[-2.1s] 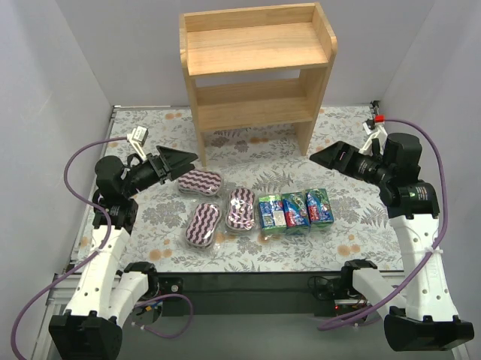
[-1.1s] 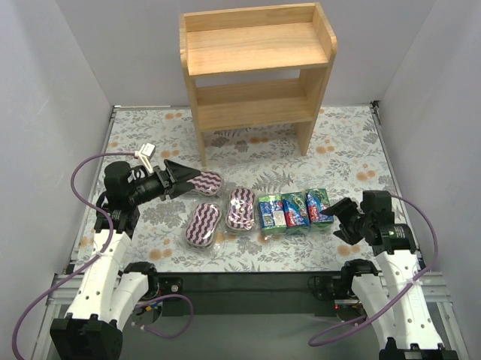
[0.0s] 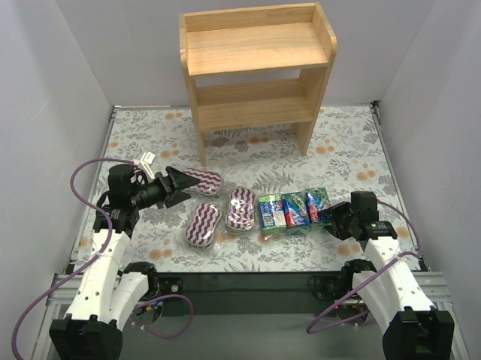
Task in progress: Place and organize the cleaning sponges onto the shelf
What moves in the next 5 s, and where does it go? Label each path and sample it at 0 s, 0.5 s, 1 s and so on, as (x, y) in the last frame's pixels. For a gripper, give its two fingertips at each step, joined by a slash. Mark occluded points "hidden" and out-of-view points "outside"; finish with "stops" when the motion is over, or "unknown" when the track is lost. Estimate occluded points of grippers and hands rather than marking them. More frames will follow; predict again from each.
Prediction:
green and blue sponge pack: (318, 207) (312, 184) (307, 160) (300, 139) (294, 118) (288, 97) (283, 97) stops
robot's left gripper: (193, 195)/(202, 183) (192, 191)/(201, 179) (190, 184)/(200, 172) (190, 182)/(200, 169) (186, 175)/(196, 163) (179, 173)/(191, 160) (180, 170)/(192, 157) (198, 153)/(198, 153) (205, 136)/(205, 136) (209, 132)/(209, 132) (208, 132)/(210, 130)
robot's right gripper: (314, 214)/(318, 226) (318, 208)/(318, 208) (311, 170)/(311, 170) (301, 126)/(301, 126) (290, 108)/(290, 108) (286, 103)/(286, 103) (279, 97)/(281, 111) (287, 128)/(291, 142) (291, 176)/(300, 187) (295, 203)/(307, 214) (296, 217)/(309, 229)

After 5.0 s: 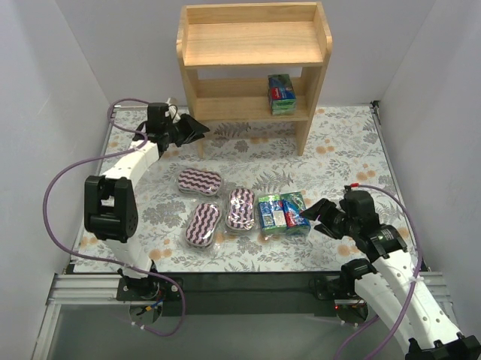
green and blue sponge pack: (295, 213) (295, 213) (295, 209) (295, 203) (283, 177) (264, 131) (255, 104) (254, 94) (248, 101) (253, 97) (259, 93)
robot's left gripper: (207, 134)/(211, 131) (195, 153)/(203, 145) (192, 173)/(200, 165) (191, 177)/(200, 169) (190, 176)/(198, 167) (188, 174)/(197, 166) (187, 173)/(196, 165) (187, 171)/(195, 164) (188, 170)/(196, 163) (187, 173)/(195, 165) (185, 175)/(193, 167)
robot's right gripper: (296, 218)/(309, 230) (292, 222)/(300, 235) (294, 221)/(296, 227) (296, 214)/(296, 214) (285, 172)/(285, 172) (262, 122)/(262, 122) (250, 94)/(250, 94) (248, 86)/(248, 86) (247, 112)/(247, 112) (251, 102)/(251, 102) (261, 98)/(261, 98)

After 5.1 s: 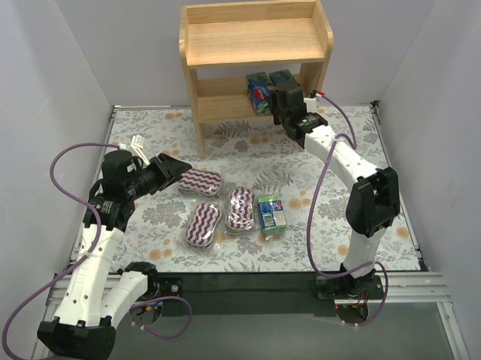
green sponge pack with barcode: (272, 214) (272, 214) (272, 214) (272, 214) (272, 214) (272, 214) (272, 214) (272, 214) (270, 205) (256, 169) (224, 114)
robot's left gripper: (185, 175)/(193, 167) (184, 176)/(192, 168) (183, 176)/(192, 169) (182, 177)/(191, 170) (184, 180)/(195, 170) (188, 181)/(201, 168) (192, 189)/(205, 176) stops
robot's right gripper: (262, 97)/(262, 97) (268, 96)/(268, 96) (263, 95)/(263, 95) (255, 98)/(255, 103) (268, 123)/(275, 142) (279, 206)/(293, 219) (277, 227)/(291, 240) (272, 224)/(281, 233) (278, 222)/(278, 222) (265, 187)/(265, 187) (229, 127)/(229, 127)

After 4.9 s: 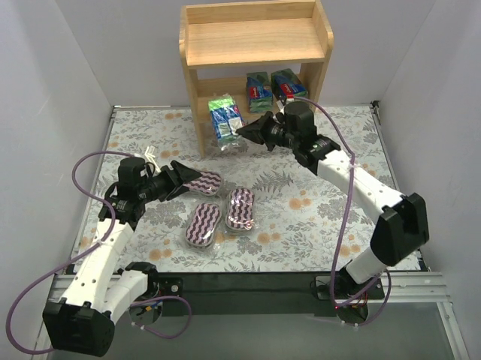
green sponge pack with barcode: (226, 121) (219, 90) (228, 89) (228, 94) stops
purple zigzag sponge pack: (240, 210) (240, 210) (240, 210) (240, 210) (240, 210) (240, 210) (240, 210) (240, 210) (242, 210) (257, 205) (262, 203)
robot's left gripper: (192, 187)/(204, 176) (188, 186)/(200, 174) (187, 187)/(199, 175) (187, 186)/(199, 174) (187, 185)/(200, 172) (195, 180)/(207, 168) (234, 198)/(234, 198) (230, 214)/(230, 214) (221, 220)/(221, 220) (252, 219)/(252, 219) (257, 218)/(259, 218)
robot's right gripper: (233, 134)/(233, 134) (221, 94)/(221, 94) (231, 97)/(231, 97) (230, 96)/(233, 101) (239, 105)/(247, 117) (266, 192)/(279, 198) (275, 214)/(289, 218) (278, 220)/(292, 224) (278, 220)/(292, 224) (280, 219)/(294, 224) (279, 218)/(296, 226)

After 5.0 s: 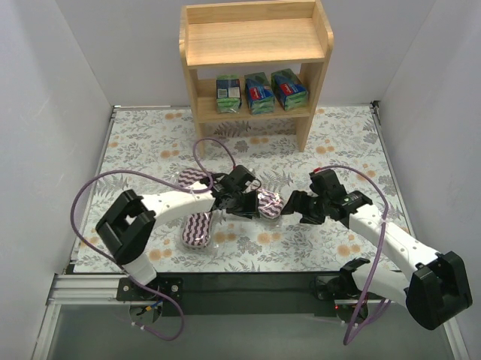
purple zigzag sponge pack: (262, 203) (260, 203) (259, 203) (258, 203) (262, 133) (268, 46) (289, 21) (290, 20) (289, 23) stops
robot's left gripper: (255, 218)/(259, 218) (241, 203)/(261, 199) (223, 193)/(244, 186) (216, 190)/(238, 182) (205, 180)/(226, 171) (202, 178)/(223, 168) (195, 180)/(215, 170) (193, 181)/(213, 170) (193, 180)/(213, 169) (193, 192)/(216, 180) (190, 247)/(207, 228)
robot's right gripper: (279, 217)/(296, 225) (272, 209)/(287, 216) (269, 212)/(282, 218) (273, 212)/(273, 213) (269, 179)/(269, 179) (281, 69)/(281, 69) (293, 33)/(293, 33) (292, 39)/(292, 39) (288, 30)/(288, 43) (305, 72)/(308, 85) (290, 176)/(300, 184)

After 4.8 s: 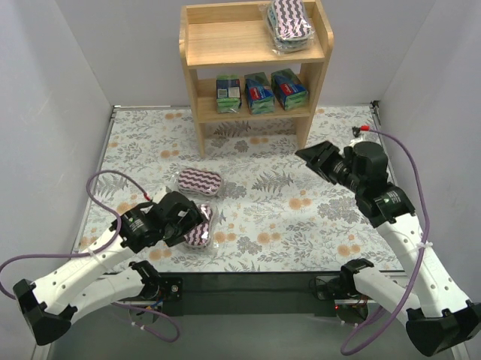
purple zigzag sponge pack: (198, 227) (198, 227) (198, 227) (210, 227) (213, 227) (213, 227) (217, 227) (232, 227) (242, 227) stops
robot's left gripper: (190, 237)/(211, 221) (189, 239)/(200, 222) (178, 214)/(178, 214) (234, 203)/(234, 203) (212, 187)/(227, 179) (186, 235)/(204, 227) (191, 234)/(206, 227) (207, 231)/(219, 226) (214, 219)/(230, 214) (209, 227)/(225, 224) (213, 223)/(227, 222)
robot's right gripper: (292, 155)/(301, 165) (282, 190)/(294, 196) (284, 199)/(295, 202) (286, 204)/(297, 208) (285, 207)/(298, 210) (283, 216)/(296, 219) (282, 216)/(294, 218) (282, 215)/(294, 217) (281, 214)/(293, 217) (282, 216)/(293, 219) (282, 218)/(294, 221)

